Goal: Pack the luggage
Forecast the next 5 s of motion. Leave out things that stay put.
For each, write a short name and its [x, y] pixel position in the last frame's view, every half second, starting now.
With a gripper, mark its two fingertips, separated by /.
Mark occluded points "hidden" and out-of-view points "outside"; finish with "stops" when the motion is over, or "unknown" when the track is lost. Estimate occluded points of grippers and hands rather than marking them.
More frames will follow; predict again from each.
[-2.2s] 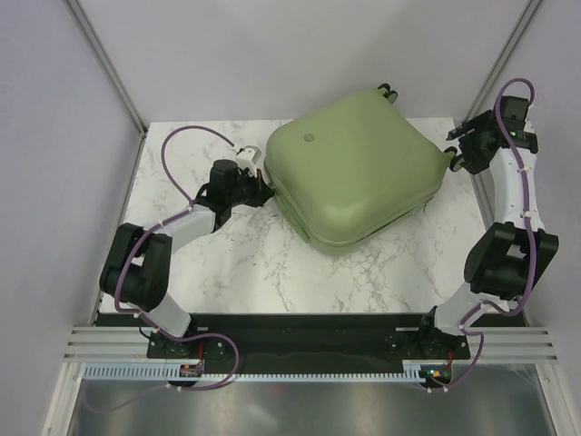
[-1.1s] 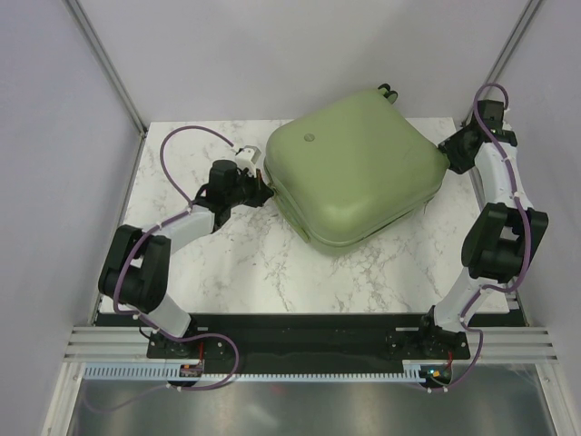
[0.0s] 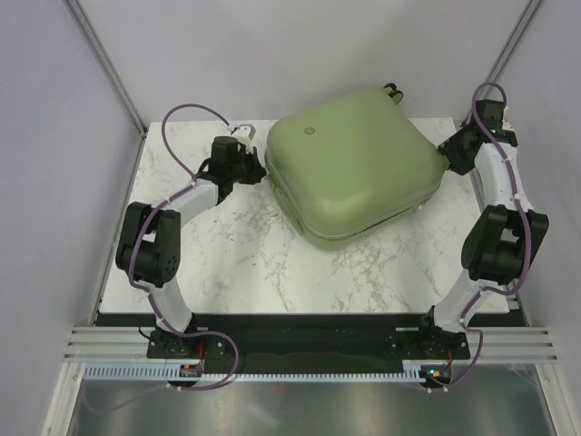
robot's left gripper: [263, 172]/[263, 172] [261, 174]/[261, 174] [263, 188]/[263, 188] [276, 200]/[276, 200] [267, 194]/[267, 194] [267, 202]/[272, 203] [271, 206]/[282, 209] [274, 195]/[285, 198] [281, 196]/[281, 196] [271, 191]/[271, 191] [269, 189]/[269, 189]
robot's right gripper: [444, 155]/[454, 168] [444, 152]/[454, 164] [439, 134]/[451, 144] [439, 126]/[451, 136] [443, 125]/[455, 135] [443, 125]/[454, 135] [443, 125]/[455, 135] [444, 126]/[456, 137] [444, 127]/[456, 137] [444, 131]/[456, 141] [441, 129]/[458, 142]

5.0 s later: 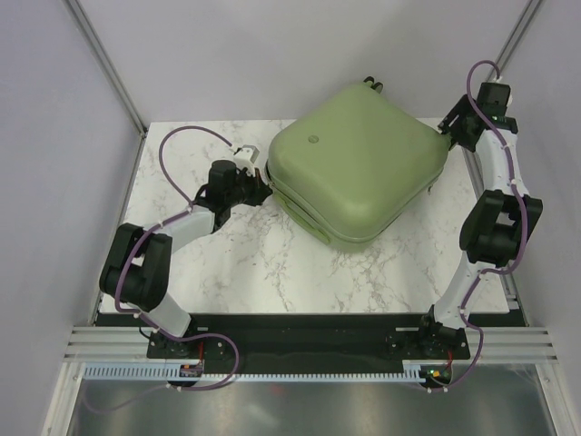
green hard-shell suitcase: [358, 168] [358, 168] [358, 168] [358, 168] [358, 168] [359, 168] [365, 168] [370, 168] [375, 168] [380, 168] [382, 169]
robot's left gripper: [269, 189]/[269, 189] [270, 190]/[270, 190] [273, 190]/[273, 190] [276, 193]/[276, 193] [276, 193]/[276, 193] [276, 193]/[276, 193] [282, 197]/[282, 197] [280, 197]/[280, 197] [285, 197]/[285, 197] [289, 191]/[289, 191] [291, 191]/[291, 191]
robot's right gripper: [442, 128]/[460, 142] [405, 101]/[435, 109] [276, 203]/[296, 189] [276, 230]/[289, 210] [283, 230]/[299, 210] [293, 220]/[297, 216] [307, 225]/[308, 223] [320, 233]/[322, 232] [333, 238]/[335, 236] [339, 236]/[341, 236] [342, 238]/[344, 237]

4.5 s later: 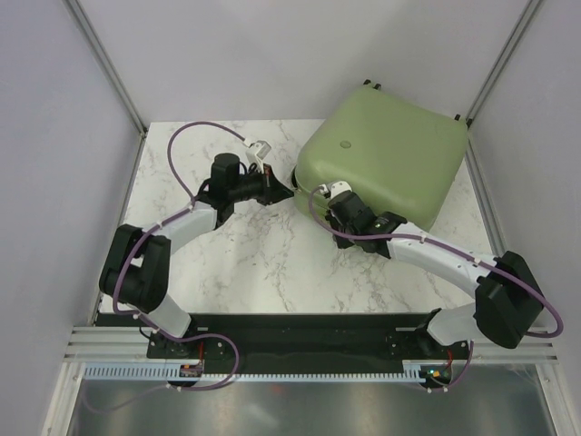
green hard-shell suitcase: [380, 168] [382, 169] [384, 170] [386, 170] [379, 172] [373, 171] [374, 177] [385, 187] stops
robot's left gripper: [290, 191]/[290, 191] [291, 191]/[291, 191] [291, 193]/[291, 193] [293, 191]/[293, 191] [280, 194]/[280, 194] [278, 197]/[278, 197] [291, 222]/[291, 222] [312, 247]/[312, 247] [314, 251]/[314, 251] [309, 244]/[309, 244] [298, 235]/[298, 235]
robot's right gripper: [340, 236]/[342, 235] [342, 238]/[344, 237] [343, 240]/[345, 239] [343, 240]/[346, 239] [338, 245]/[353, 239] [348, 194]/[371, 196] [403, 176]/[426, 182] [328, 158]/[349, 157] [290, 160]/[309, 158] [295, 166]/[315, 163] [295, 162]/[315, 159]

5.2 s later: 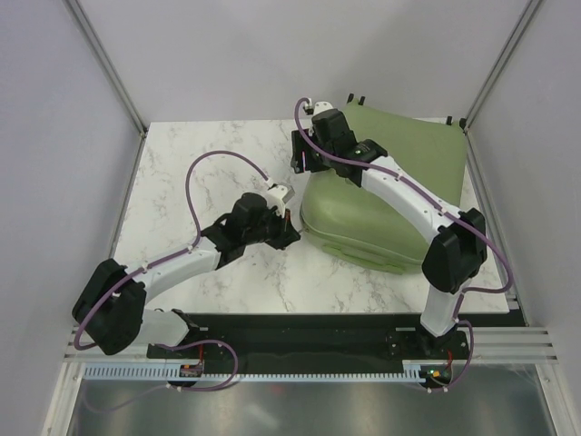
robot's left gripper: [298, 234]/[298, 234] [298, 235]/[298, 235] [298, 234]/[298, 234] [297, 233]/[297, 233] [295, 230]/[295, 230] [292, 222]/[292, 222] [292, 208]/[292, 208] [286, 195]/[286, 195] [287, 184]/[287, 184] [296, 172]/[296, 172] [286, 186]/[286, 186]
robot's right gripper: [295, 163]/[315, 160] [333, 215]/[351, 202] [332, 271]/[344, 255] [336, 265]/[349, 249] [341, 259]/[346, 253] [343, 255]/[343, 255] [340, 249]/[340, 249] [338, 242]/[338, 242] [336, 245]/[336, 245] [336, 247]/[336, 247] [327, 258]/[329, 257]

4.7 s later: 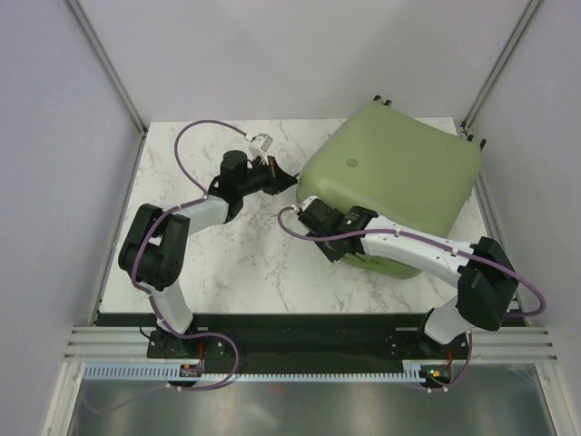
green hard-shell suitcase: [389, 188] [381, 189] [374, 191] [369, 192] [369, 192] [369, 188] [373, 187] [377, 187] [382, 186] [390, 184] [400, 177]
robot's left gripper: [294, 178]/[294, 178] [279, 186]/[279, 186] [277, 185]/[277, 185] [276, 188]/[276, 188] [279, 190]/[279, 190] [282, 197]/[282, 197] [303, 221]/[303, 221] [318, 246]/[318, 246] [319, 246]/[319, 246] [331, 245]/[331, 245] [353, 224]/[353, 224]
robot's right gripper: [335, 252]/[335, 252] [325, 272]/[336, 258] [334, 191]/[358, 179] [508, 193]/[530, 212] [461, 209]/[478, 224] [450, 194]/[469, 204] [447, 159]/[466, 167] [435, 146]/[453, 153] [489, 158]/[508, 173] [482, 215]/[498, 235] [441, 246]/[451, 268]

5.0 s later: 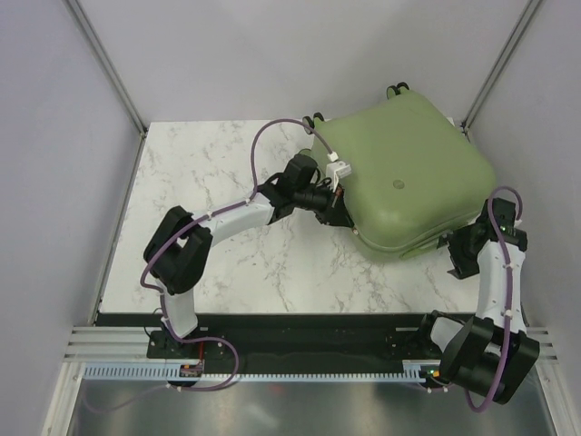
robot's left gripper: [353, 224]/[353, 224] [349, 229]/[349, 229] [343, 235]/[343, 235] [332, 227]/[332, 227] [301, 192]/[301, 192] [292, 178]/[293, 178] [326, 213]/[332, 219] [337, 212]/[344, 220] stops
robot's right gripper: [440, 247]/[449, 269] [440, 235]/[447, 257] [442, 244]/[442, 245] [440, 248]/[440, 248] [441, 248]/[441, 248] [448, 247]/[448, 247] [445, 244]/[448, 247] [449, 240]/[451, 243] stops

